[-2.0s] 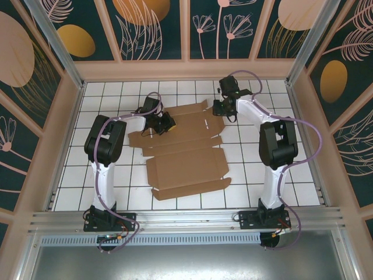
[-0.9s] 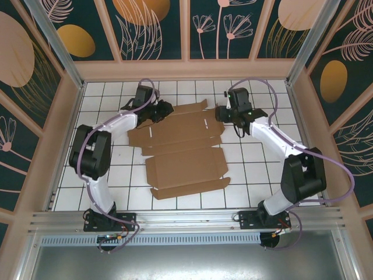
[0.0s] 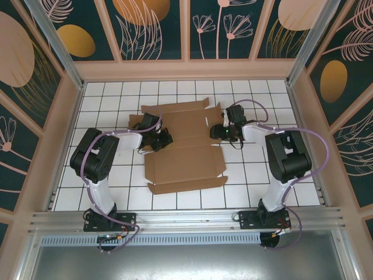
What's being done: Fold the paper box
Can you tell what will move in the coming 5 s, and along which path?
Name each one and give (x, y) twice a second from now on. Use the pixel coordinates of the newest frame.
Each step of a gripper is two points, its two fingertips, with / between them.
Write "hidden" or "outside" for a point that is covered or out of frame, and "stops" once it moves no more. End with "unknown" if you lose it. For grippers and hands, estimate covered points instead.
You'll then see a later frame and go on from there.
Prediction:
flat brown cardboard box: (182, 145) (181, 145) (180, 144) (180, 143) (180, 143) (181, 143) (188, 145) stops
robot's left gripper: (171, 142)/(171, 142) (171, 141)/(171, 141) (170, 140)/(170, 140) (173, 138)/(173, 138) (143, 113)/(149, 110) (136, 117)/(144, 113) (141, 116)/(150, 111) (153, 102)/(163, 98) (154, 104)/(162, 101) (160, 108)/(164, 106) (166, 105)/(171, 102)
robot's right gripper: (212, 134)/(223, 136) (208, 135)/(217, 137) (198, 138)/(206, 139) (200, 125)/(210, 125) (192, 121)/(207, 118) (176, 132)/(190, 126) (187, 135)/(200, 130) (192, 135)/(204, 132) (193, 135)/(204, 132) stops

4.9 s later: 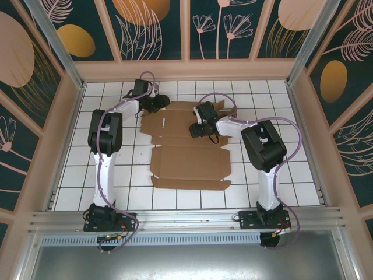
robot's left gripper: (164, 106)/(169, 103) (170, 103)/(176, 100) (140, 100)/(149, 95) (142, 126)/(149, 121) (151, 125)/(154, 123) (153, 122)/(153, 122) (159, 118)/(160, 118) (165, 120)/(166, 120) (172, 121)/(173, 121) (161, 112)/(170, 111) (158, 111)/(165, 110)

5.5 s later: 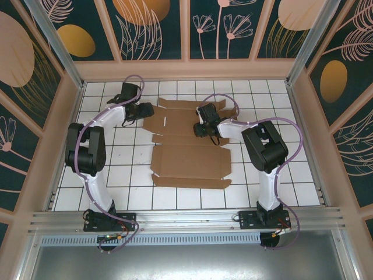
robot's left gripper: (136, 115)/(150, 112) (151, 115)/(151, 115) (162, 111)/(163, 111) (154, 114)/(154, 114) (152, 119)/(155, 119) (141, 118)/(155, 117) (138, 136)/(149, 130) (146, 135)/(155, 130) (151, 141)/(159, 136) (158, 134)/(165, 130) (169, 135)/(176, 132)
robot's right gripper: (197, 131)/(204, 129) (196, 131)/(202, 129) (196, 130)/(202, 129) (195, 130)/(202, 129) (195, 130)/(202, 129) (195, 130)/(202, 129) (195, 134)/(206, 132) (200, 143)/(209, 141) stops

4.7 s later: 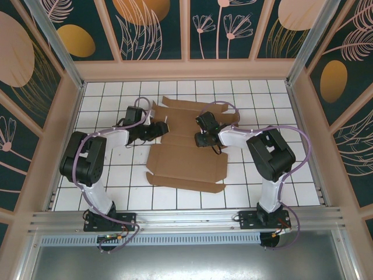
flat brown cardboard box: (191, 144) (190, 144) (189, 145) (190, 143) (191, 137) (191, 133) (189, 132) (186, 131) (183, 129) (181, 128) (179, 128)
robot's left gripper: (162, 134)/(169, 130) (167, 132)/(175, 129) (177, 112)/(177, 112) (179, 148)/(179, 147) (178, 137)/(178, 137) (175, 129)/(175, 129) (169, 134)/(169, 134) (163, 133)/(164, 133) stops
robot's right gripper: (199, 141)/(207, 139) (199, 141)/(207, 139) (198, 128)/(206, 126) (207, 131)/(207, 131) (209, 133)/(210, 133) (208, 143)/(215, 143) (229, 120)/(241, 123) (225, 126)/(233, 130) (216, 129)/(220, 131) (219, 131)/(220, 131) (212, 124)/(215, 124)

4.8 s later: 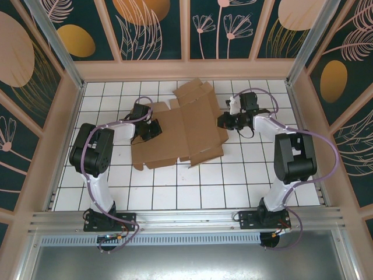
flat brown cardboard box: (181, 127) (177, 130) (177, 130) (181, 125) (175, 127) (173, 132) (173, 136) (175, 133) (174, 134) (173, 131) (167, 138)
robot's left gripper: (160, 132)/(160, 132) (161, 134)/(161, 134) (162, 135)/(162, 135) (163, 135)/(163, 135) (165, 106)/(172, 101) (181, 104)/(189, 99) (184, 98)/(192, 91) (186, 100)/(194, 93) (190, 97)/(193, 94) (190, 96)/(190, 96) (177, 99)/(177, 99)
robot's right gripper: (217, 124)/(217, 124) (212, 130)/(214, 131) (211, 129)/(213, 129) (215, 121)/(216, 121) (209, 115)/(211, 114) (206, 114)/(207, 113) (205, 113)/(206, 112) (205, 109)/(206, 109) (203, 109)/(203, 109) (199, 112)/(205, 106) (200, 106)/(207, 102)

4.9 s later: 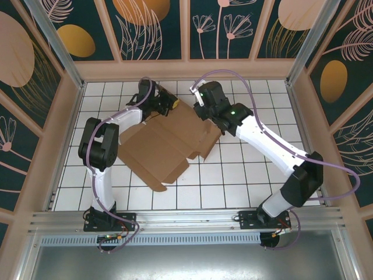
flat brown cardboard box: (167, 139) (169, 137) (171, 135) (173, 134) (172, 134) (171, 134) (170, 134) (170, 135) (169, 144) (167, 149) (166, 150)
robot's left gripper: (178, 101)/(178, 101) (174, 94)/(174, 93) (172, 93)/(172, 93) (163, 97)/(163, 97) (160, 103)/(160, 103) (159, 103)/(159, 103) (157, 103)/(157, 103) (156, 103)/(156, 103) (153, 108)/(153, 108) (152, 114)/(152, 114) (151, 115)/(151, 115)
robot's right gripper: (200, 104)/(206, 100) (190, 131)/(194, 129) (180, 156)/(180, 156) (186, 152)/(186, 152) (193, 146)/(193, 146) (206, 145)/(207, 145) (184, 151)/(186, 150) (182, 155)/(183, 154) (189, 156)/(192, 155) (203, 110)/(208, 112) (197, 108)/(202, 113)

